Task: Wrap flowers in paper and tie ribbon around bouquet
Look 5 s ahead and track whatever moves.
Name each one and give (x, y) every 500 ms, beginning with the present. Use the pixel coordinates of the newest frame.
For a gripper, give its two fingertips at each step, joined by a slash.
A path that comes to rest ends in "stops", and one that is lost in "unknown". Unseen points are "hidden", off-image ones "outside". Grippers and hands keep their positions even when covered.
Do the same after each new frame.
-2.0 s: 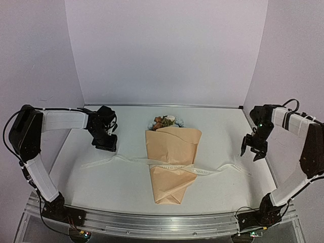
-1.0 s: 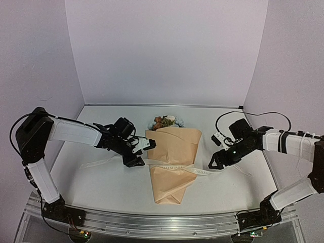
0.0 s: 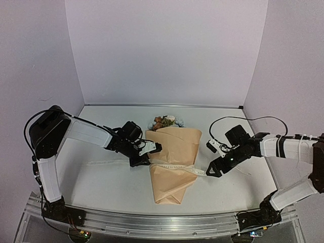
paper-wrapped flower bouquet: (171, 157) (171, 157) (171, 157) (171, 156) (168, 153) (165, 149) (162, 150) (160, 152) stops
cream printed ribbon: (171, 166) (171, 166) (171, 165) (171, 165) (167, 162) (164, 160) (161, 161) (164, 164) stops
left gripper: (148, 165)/(150, 163) (149, 163)/(151, 161) (149, 161)/(151, 159) (147, 159)/(148, 157) (128, 157)/(129, 155) (108, 155)/(110, 153) (96, 156)/(97, 155) (92, 151)/(97, 148) (105, 138)/(111, 133) (118, 165)/(126, 160) (125, 168)/(130, 165)
right gripper: (207, 174)/(216, 177) (205, 172)/(212, 174) (203, 169)/(208, 171) (203, 166)/(206, 168) (212, 165)/(214, 167) (221, 164)/(223, 166) (230, 167)/(232, 169) (235, 175)/(246, 176) (231, 162)/(249, 165) (220, 161)/(238, 162) (215, 163)/(229, 164)

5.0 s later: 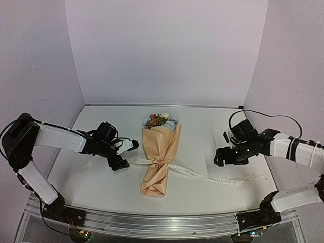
paper-wrapped flower bouquet: (159, 152) (159, 152) (159, 152) (159, 152) (159, 152) (162, 148) (165, 150) (168, 152) (170, 154) (169, 156) (165, 161)
cream printed ribbon: (165, 165) (165, 164) (165, 164) (164, 165) (164, 166) (164, 164) (168, 166) (173, 171) (175, 174) (175, 177) (173, 178)
left gripper: (125, 168)/(130, 165) (129, 160)/(133, 158) (134, 152)/(137, 150) (139, 149)/(141, 147) (144, 147)/(146, 145) (137, 151)/(139, 148) (152, 156)/(154, 154) (172, 162)/(174, 160) (176, 165)/(178, 163) (172, 167)/(174, 165) (165, 168)/(167, 166)
right gripper: (215, 163)/(229, 164) (203, 168)/(215, 170) (190, 172)/(200, 177) (188, 173)/(195, 176) (188, 172)/(192, 174) (192, 164)/(194, 166) (190, 163)/(192, 165) (187, 163)/(189, 166) (184, 165)/(186, 167) (182, 167)/(184, 170) (181, 171)/(187, 175)

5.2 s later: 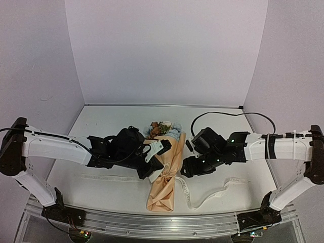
left gripper: (162, 169)/(164, 167) (158, 170)/(160, 168) (156, 176)/(158, 174) (152, 178)/(154, 176) (152, 175)/(155, 173) (157, 166)/(159, 164) (161, 159)/(163, 157) (161, 161)/(163, 159) (160, 164)/(162, 161) (163, 164)/(165, 162) (171, 164)/(173, 162)
right gripper: (181, 173)/(188, 177) (170, 182)/(177, 185) (168, 182)/(173, 186) (168, 179)/(172, 184) (173, 181)/(176, 186) (184, 187)/(187, 192) (193, 194)/(197, 199) (189, 202)/(194, 206) (188, 207)/(192, 209) (192, 196)/(195, 198) (197, 178)/(199, 181)

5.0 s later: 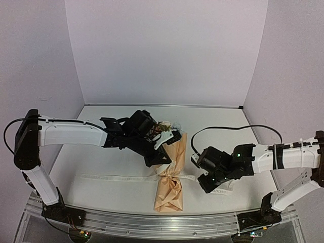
paper-wrapped flower bouquet: (168, 163) (168, 163) (168, 163) (171, 164) (176, 165) (176, 165) (175, 165) (170, 165) stops
cream printed ribbon: (171, 177) (173, 178) (175, 178) (177, 180) (180, 182) (180, 182) (179, 184) (175, 183) stops
left gripper: (170, 164)/(172, 161) (181, 167)/(183, 165) (184, 175)/(186, 173) (188, 181)/(191, 179) (192, 186)/(199, 182) (191, 181)/(197, 178) (171, 185)/(175, 182) (164, 189)/(168, 186) (163, 198)/(166, 195) (164, 202)/(166, 200) (173, 192)/(175, 190)
right gripper: (197, 179)/(199, 182) (198, 172)/(199, 176) (197, 175)/(199, 177) (196, 174)/(198, 176) (196, 169)/(199, 172) (193, 168)/(195, 170) (195, 182)/(197, 184) (186, 179)/(188, 181) (187, 177)/(189, 179) (189, 178)/(191, 180) (194, 176)/(196, 178)

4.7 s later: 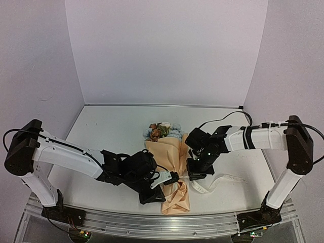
left gripper: (164, 202)/(166, 200) (177, 187)/(179, 185) (185, 183)/(185, 179) (192, 180)/(191, 173) (197, 177)/(195, 168) (196, 173)/(194, 164) (195, 170)/(194, 160) (197, 170)/(196, 161) (197, 171)/(197, 165) (190, 172)/(192, 170) (180, 176)/(182, 174)
right gripper: (189, 179)/(191, 181) (196, 174)/(198, 176) (197, 170)/(199, 172) (198, 166)/(200, 168) (198, 164)/(200, 166) (196, 166)/(198, 168) (194, 169)/(197, 170) (196, 171)/(198, 173) (197, 173)/(202, 175) (197, 177)/(206, 178) (196, 184)/(206, 186)

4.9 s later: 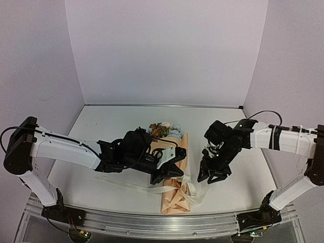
left gripper: (182, 176)/(184, 174) (176, 179)/(177, 176) (172, 180)/(174, 178) (174, 179)/(176, 177) (175, 178)/(177, 176) (177, 175)/(177, 171) (178, 172)/(175, 165) (179, 168)/(173, 158) (177, 166)/(173, 157) (175, 165)/(173, 159) (172, 164)/(173, 161)
right gripper: (198, 182)/(208, 184) (191, 189)/(200, 191) (187, 190)/(195, 191) (186, 178)/(191, 180) (185, 167)/(188, 168) (183, 161)/(185, 162) (180, 158)/(183, 160) (178, 156)/(180, 157) (181, 158)/(184, 159) (187, 164)/(193, 164) (192, 169)/(202, 169)

